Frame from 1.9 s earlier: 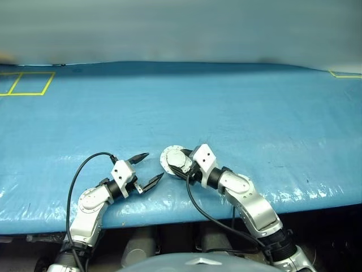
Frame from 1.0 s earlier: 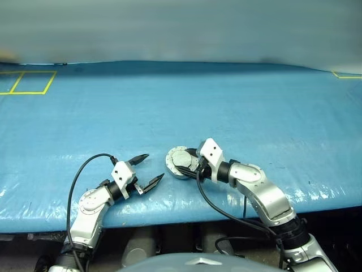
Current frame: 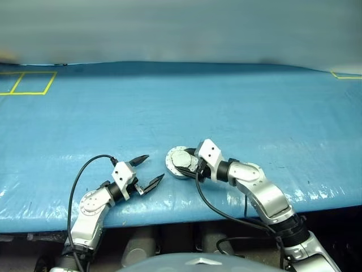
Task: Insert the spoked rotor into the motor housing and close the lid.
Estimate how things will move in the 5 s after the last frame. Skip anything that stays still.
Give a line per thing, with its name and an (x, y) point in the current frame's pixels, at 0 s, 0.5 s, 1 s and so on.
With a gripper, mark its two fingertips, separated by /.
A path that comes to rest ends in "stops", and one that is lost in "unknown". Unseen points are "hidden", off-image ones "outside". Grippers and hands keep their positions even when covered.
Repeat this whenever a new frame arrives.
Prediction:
round silver lid: (181, 160) (181, 160) (182, 160) (182, 160) (182, 160) (184, 160) (184, 160) (183, 160) (181, 158) (180, 157) (192, 137)
cylindrical motor housing: (182, 165) (182, 165) (182, 164) (182, 164) (182, 164) (184, 164) (184, 164) (183, 164) (181, 162) (180, 161) (192, 141)
left gripper: (149, 155)/(165, 174) (160, 157)/(168, 167) (170, 158)/(171, 160) (171, 160)/(172, 162) (172, 161)/(173, 163) (173, 162)/(173, 165) (174, 163)/(174, 165) (173, 162)/(173, 165) (171, 161)/(171, 163) (166, 148)/(167, 151) (162, 141)/(166, 143)
right gripper: (175, 167)/(184, 150) (175, 166)/(184, 150) (174, 166)/(184, 150) (175, 166)/(184, 150) (177, 164)/(187, 149) (190, 156)/(204, 147) (196, 155)/(205, 158) (192, 155)/(195, 161) (192, 155)/(194, 159) (192, 154)/(194, 158) (205, 137)/(205, 141)

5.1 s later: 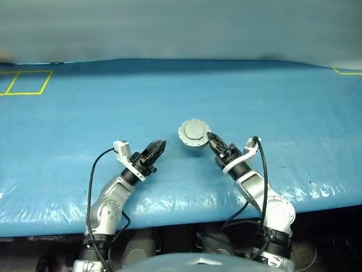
round silver lid: (195, 132) (189, 120) (178, 124) (173, 128) (170, 131) (151, 129) (136, 122) (132, 124) (128, 125) stops
cylindrical motor housing: (195, 137) (188, 123) (178, 128) (173, 131) (170, 133) (151, 132) (136, 127) (133, 129) (128, 130) stops
left gripper: (161, 141)/(166, 142) (172, 133)/(171, 141) (177, 130)/(175, 139) (181, 126)/(179, 136) (183, 126)/(180, 136) (161, 124)/(160, 133) (137, 113)/(133, 122) (118, 106)/(104, 115) (145, 108)/(167, 117) (166, 134)/(182, 152) (165, 134)/(181, 152)
right gripper: (208, 133)/(208, 137) (203, 120)/(203, 125) (193, 124)/(194, 129) (187, 126)/(189, 131) (184, 129)/(186, 134) (191, 124)/(193, 131) (194, 127)/(199, 133) (201, 130)/(213, 131) (208, 131)/(226, 128) (220, 131)/(238, 126) (216, 133)/(234, 126)

